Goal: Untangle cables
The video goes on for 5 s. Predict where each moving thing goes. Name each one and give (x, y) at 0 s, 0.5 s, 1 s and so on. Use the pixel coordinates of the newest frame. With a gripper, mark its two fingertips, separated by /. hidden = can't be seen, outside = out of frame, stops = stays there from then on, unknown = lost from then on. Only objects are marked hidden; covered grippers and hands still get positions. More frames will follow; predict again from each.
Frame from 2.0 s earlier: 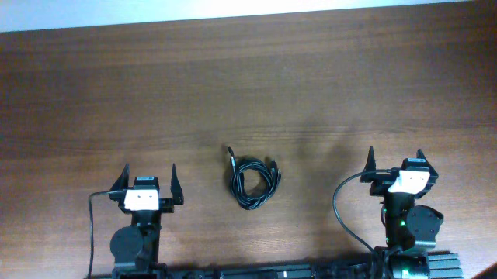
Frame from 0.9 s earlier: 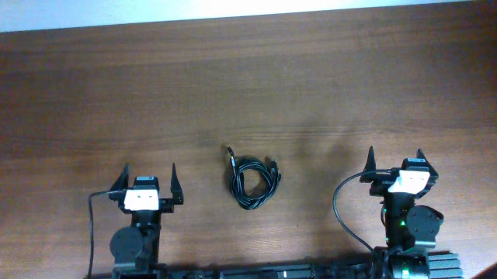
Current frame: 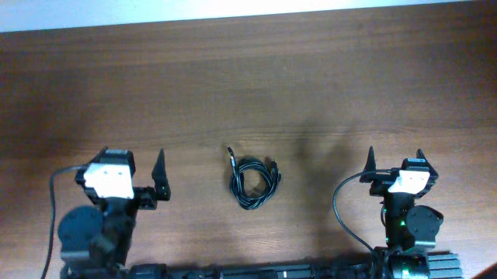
black cable: (254, 181) (254, 181) (259, 181) (236, 149) (216, 132) (215, 138) (218, 142) (220, 147) (229, 144) (237, 138) (233, 138)
black cable: (254, 183) (254, 183) (259, 182) (236, 151) (216, 134) (215, 139) (218, 144) (220, 149) (229, 145) (237, 139) (233, 139)
black cable: (253, 181) (253, 181) (258, 180) (235, 149) (215, 132) (214, 138) (217, 142) (219, 147) (228, 144) (236, 138) (233, 138)
robot's left gripper: (109, 149)/(160, 151) (197, 166)/(232, 173) (226, 184)/(237, 184) (194, 131)/(202, 132) (185, 133)/(218, 125) (201, 137)/(205, 137) (194, 112)/(219, 125) (206, 142)/(218, 150) (208, 151)/(217, 145) (206, 142)/(225, 138) (213, 147)/(213, 147)

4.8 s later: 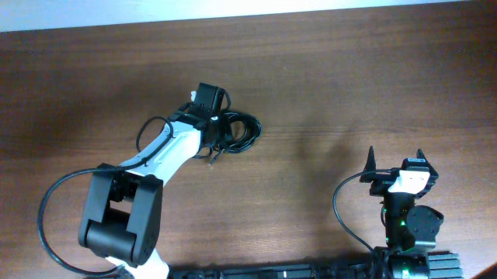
black cable: (236, 133) (229, 147) (223, 162) (226, 146) (228, 135) (232, 132) (248, 135) (223, 112) (223, 119) (233, 128) (242, 131)
black cable: (236, 133) (229, 148) (223, 164) (226, 148) (228, 137) (232, 134) (247, 137) (224, 117) (227, 126) (235, 131) (242, 134)
black cable: (235, 133) (229, 147) (222, 162) (225, 146) (227, 135) (231, 132) (247, 135) (223, 113) (222, 117) (232, 129) (241, 132)
robot's left gripper: (219, 133)/(219, 133) (194, 172)/(220, 151) (206, 172)/(209, 171) (207, 151)/(208, 151) (215, 148)/(215, 148) (220, 150)/(220, 149) (246, 144)/(247, 144) (212, 130)/(212, 129) (203, 130)/(204, 130) (210, 140)/(211, 140) (228, 145)/(229, 145)
robot's right gripper: (372, 149)/(415, 151) (374, 146)/(412, 153) (351, 152)/(386, 148) (336, 148)/(366, 143) (265, 160)/(275, 161) (233, 163)/(233, 163) (253, 135)/(255, 135) (239, 171)/(254, 164) (252, 157)/(252, 157) (260, 119)/(260, 119) (275, 115)/(275, 115)

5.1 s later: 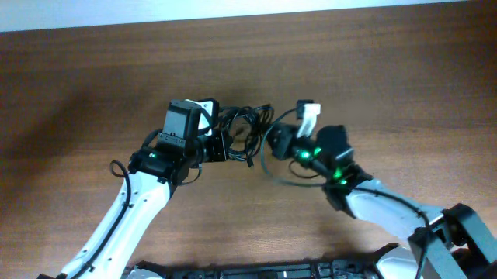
black cable: (244, 132) (226, 121) (242, 129) (244, 133) (232, 135) (231, 143) (234, 143) (247, 138) (256, 133) (249, 134) (228, 126)
black cable: (244, 134) (228, 125) (243, 131) (244, 135) (234, 137) (236, 144) (241, 151) (251, 154) (257, 156) (248, 156) (230, 150)
black cable: (243, 133) (225, 121) (241, 129) (243, 132) (231, 136) (229, 143) (232, 144) (244, 142) (253, 141) (246, 143) (227, 136)
robot's left gripper: (229, 140)/(230, 140) (210, 128)/(211, 128) (223, 133)/(224, 132) (232, 136)/(233, 136) (212, 145)/(213, 145) (195, 141)/(196, 140) (218, 149)/(219, 150) (213, 124)/(239, 135) (162, 137)/(197, 126) (226, 129)/(251, 129) (203, 116)/(205, 116)
robot's right gripper: (260, 126)/(260, 126) (255, 128)/(266, 127) (238, 145)/(239, 145) (253, 128)/(260, 127) (257, 135)/(277, 129) (247, 140)/(254, 136) (238, 159)/(248, 147) (251, 142)/(251, 142) (258, 133)/(258, 133) (250, 134)/(250, 134) (247, 146)/(250, 147)

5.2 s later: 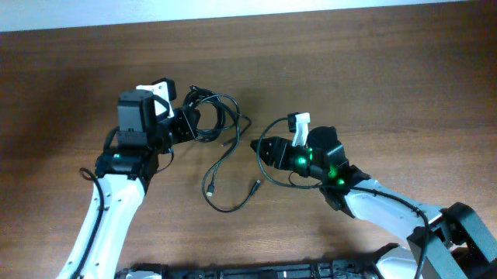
black cable: (214, 119) (231, 135) (243, 143) (252, 142) (250, 136) (238, 125) (231, 132) (240, 130) (234, 125) (229, 127) (243, 128)
black cable: (219, 146) (240, 149) (254, 153) (263, 158) (261, 156) (251, 148) (242, 149) (252, 141) (253, 145) (247, 149) (256, 146)
black cable: (214, 130) (233, 140) (246, 146) (254, 149) (251, 145) (239, 135) (233, 138) (244, 135) (241, 136) (232, 137) (245, 135)
robot's left gripper: (196, 115)/(198, 114) (203, 130)/(204, 130) (209, 139)/(211, 139) (240, 152)/(241, 153) (214, 131)/(233, 131) (242, 119)/(243, 119) (225, 110)/(226, 110) (180, 131)/(210, 127) (201, 119)/(202, 119) (199, 118)/(200, 118) (180, 126)/(214, 114)
robot's right gripper: (252, 144)/(261, 146) (231, 160)/(240, 154) (287, 132)/(291, 130) (255, 148)/(261, 138) (271, 119)/(271, 119) (266, 125)/(274, 128) (251, 150)/(254, 149) (266, 133)/(266, 133) (285, 106)/(300, 104) (234, 141)/(247, 125) (246, 136)/(246, 136)

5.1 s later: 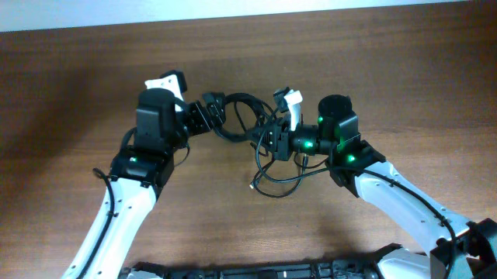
black cable: (248, 127) (235, 148) (246, 112) (274, 122) (282, 124) (276, 122) (269, 121) (246, 121) (211, 124) (195, 132) (182, 131)
black cable: (260, 145) (251, 161) (250, 138) (269, 143) (273, 145) (266, 143) (260, 141) (241, 137) (221, 137) (222, 151) (225, 151)
black cable: (251, 134) (239, 153) (245, 123) (276, 129) (283, 131) (275, 129) (266, 127) (243, 127) (218, 131) (236, 142) (236, 142)
robot's left gripper: (190, 108)/(223, 98) (204, 100)/(231, 117) (168, 121)/(197, 108) (177, 139)/(200, 117) (264, 112)/(300, 112) (327, 134)/(338, 137) (285, 100)/(285, 100) (166, 105)/(166, 105) (231, 95)/(264, 97) (111, 114)/(150, 91) (85, 146)/(115, 112)
robot's right gripper: (247, 133)/(247, 133) (242, 158)/(242, 158) (242, 116)/(242, 116) (243, 133)/(270, 130) (382, 96)/(407, 115) (374, 114)/(399, 135) (314, 117)/(337, 124) (366, 105)/(389, 126) (325, 110)/(341, 119) (233, 146)/(257, 122) (172, 129)/(186, 103)

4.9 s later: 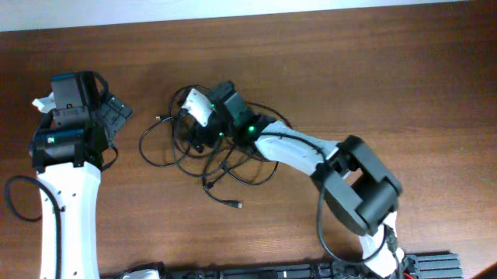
black cable: (182, 138) (185, 105) (256, 47) (339, 50) (421, 54) (433, 63) (427, 73) (424, 70) (430, 45) (439, 61) (444, 76)
black cable: (224, 151) (230, 151) (235, 150) stops
robot's left gripper: (85, 144)/(114, 110) (94, 144)/(123, 110) (176, 136)/(207, 115) (188, 145)/(220, 126) stops
robot's right gripper: (179, 135)/(194, 107) (193, 78)/(193, 78) outside outside outside (449, 45)/(468, 47) (449, 93)/(472, 125) (424, 128)/(434, 151) (470, 58)/(470, 59) outside (475, 48)/(475, 48)

